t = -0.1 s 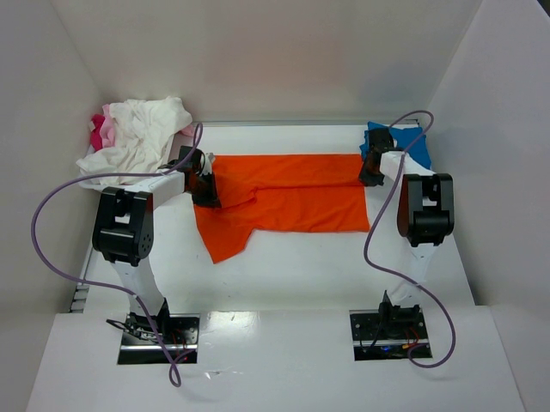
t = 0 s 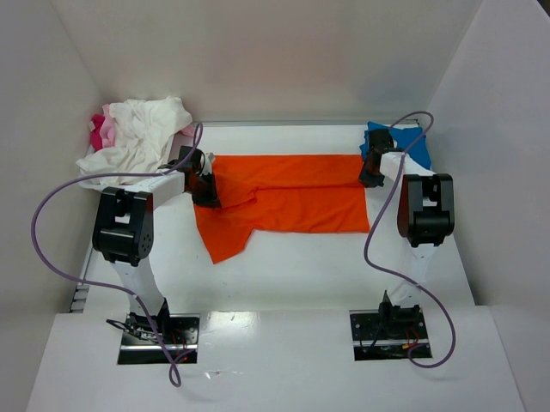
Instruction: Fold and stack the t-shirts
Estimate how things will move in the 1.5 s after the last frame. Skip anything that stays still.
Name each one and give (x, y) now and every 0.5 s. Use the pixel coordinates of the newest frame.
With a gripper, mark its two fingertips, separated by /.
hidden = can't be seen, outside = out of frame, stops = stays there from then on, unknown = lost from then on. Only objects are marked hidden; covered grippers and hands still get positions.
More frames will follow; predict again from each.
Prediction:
robot's left gripper: (219, 207)/(220, 206) (212, 208)/(225, 205) (201, 206)/(225, 200) (197, 252)/(218, 236)
robot's right gripper: (366, 186)/(366, 186) (359, 184)/(372, 189) (353, 181)/(378, 191) (352, 196)/(375, 207)

